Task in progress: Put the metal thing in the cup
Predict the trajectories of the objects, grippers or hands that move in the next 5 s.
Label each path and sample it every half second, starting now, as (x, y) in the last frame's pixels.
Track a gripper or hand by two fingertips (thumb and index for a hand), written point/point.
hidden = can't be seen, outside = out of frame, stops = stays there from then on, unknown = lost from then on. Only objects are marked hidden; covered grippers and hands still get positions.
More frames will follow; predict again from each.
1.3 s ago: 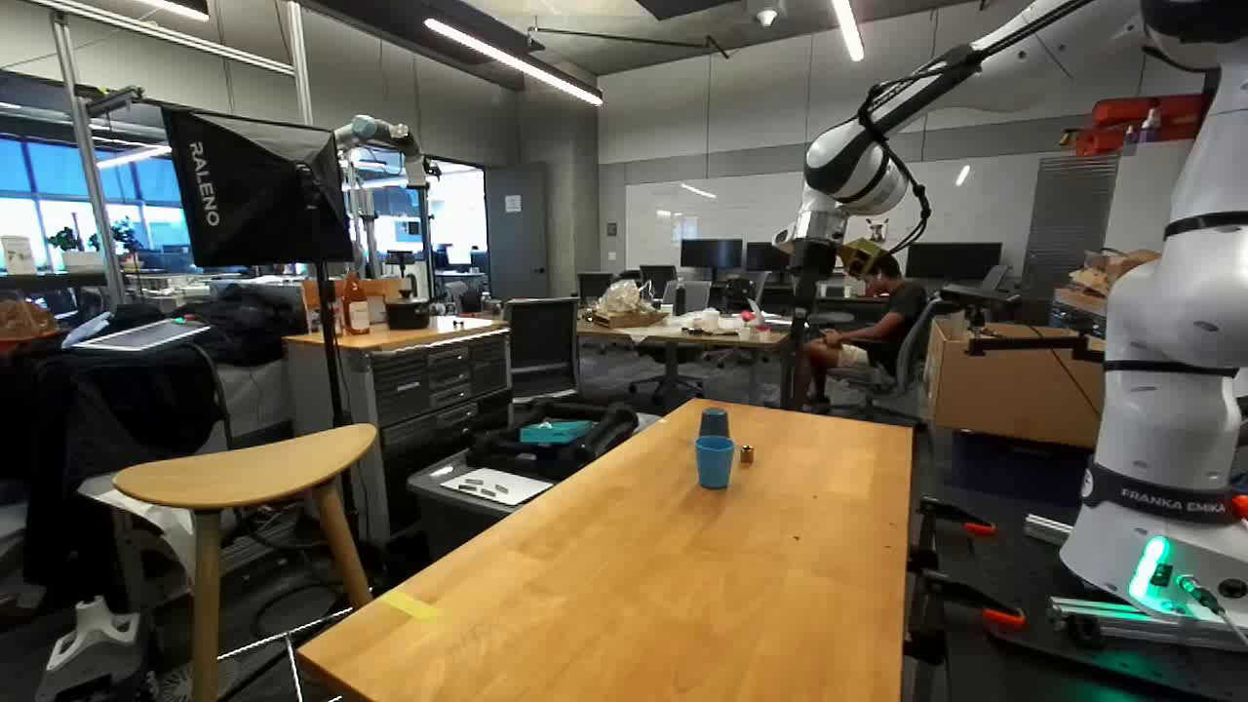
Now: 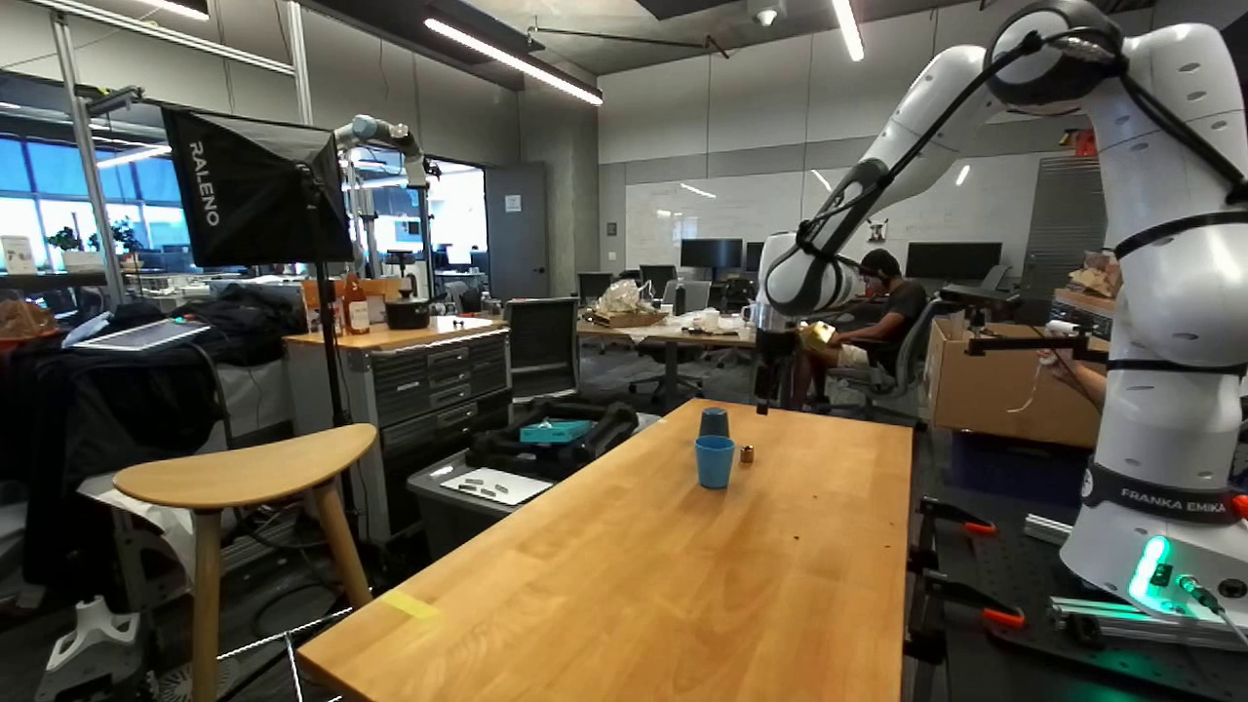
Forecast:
small metal piece: (747, 454) (747, 454) (747, 454) (747, 454) (746, 454) (731, 441) (705, 423) (702, 422) (704, 433) hidden hidden
human hand: (1053, 353)/(1041, 361) (1040, 353)/(1027, 361) (1035, 355)/(1021, 362) (1040, 356)/(1027, 364) (1047, 339)/(1033, 345) (1052, 309)/(1038, 314) (1054, 290)/(1040, 297) (1046, 301)/(1032, 309) (1025, 323)/(1011, 329) (1028, 337)/(1013, 346) (1041, 315)/(1026, 324)
gripper: (772, 398)/(763, 412) (760, 427)/(747, 442) (752, 438)/(737, 453) (756, 448)/(742, 461) (747, 457)/(742, 462) (740, 455)/(735, 460) (708, 430)/(704, 434) (706, 417)/(702, 421) (710, 440)/(706, 445) (711, 459)/(707, 464) (711, 454)/(707, 461)

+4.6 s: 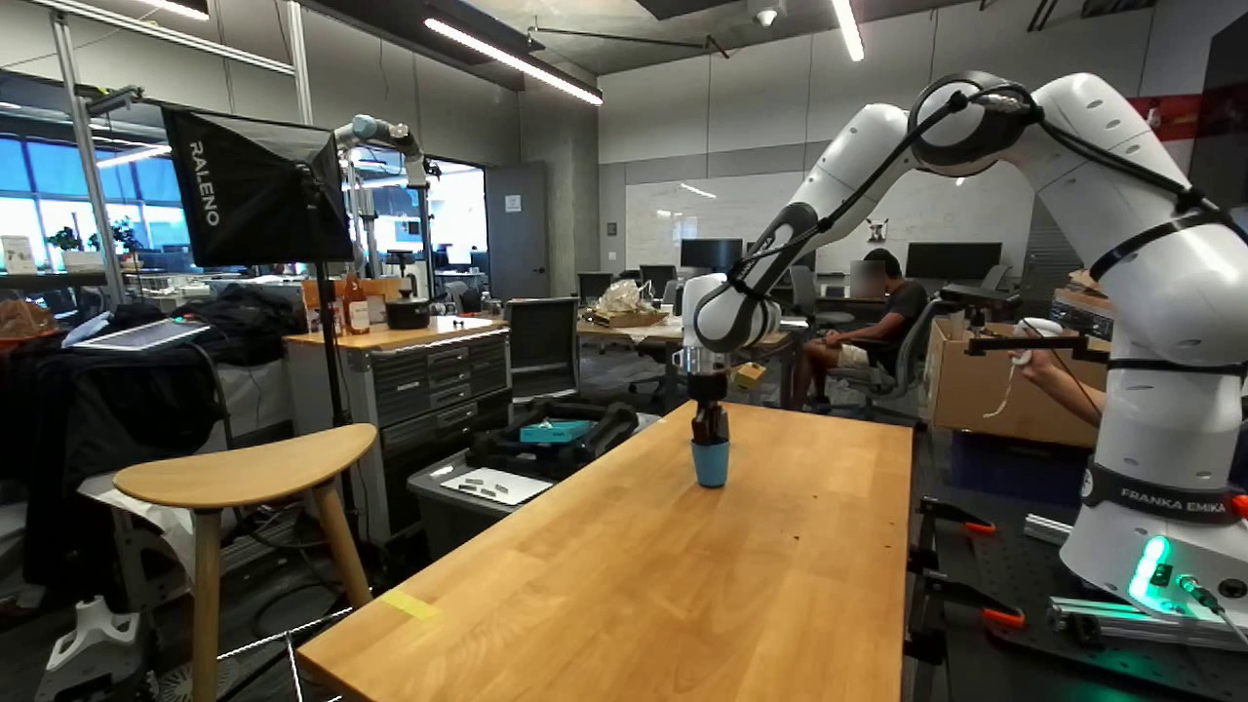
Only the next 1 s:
human hand: (1030, 339)/(1014, 349) (1043, 309)/(1029, 317) (1057, 279)/(1043, 286)
gripper: (711, 458)/(708, 463) (710, 455)/(707, 459) (699, 431)/(699, 432)

